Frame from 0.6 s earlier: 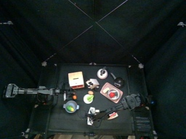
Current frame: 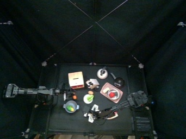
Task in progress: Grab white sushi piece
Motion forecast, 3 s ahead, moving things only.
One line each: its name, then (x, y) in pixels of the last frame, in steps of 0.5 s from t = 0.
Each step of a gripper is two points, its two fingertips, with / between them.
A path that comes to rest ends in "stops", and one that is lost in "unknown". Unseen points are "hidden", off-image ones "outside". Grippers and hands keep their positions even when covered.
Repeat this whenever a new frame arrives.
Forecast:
right gripper: (85, 115)/(87, 109) (87, 110)/(91, 105) (89, 109)/(94, 105) (92, 110)/(98, 107) (95, 111)/(102, 108) (96, 113)/(103, 111) (97, 115)/(103, 113)

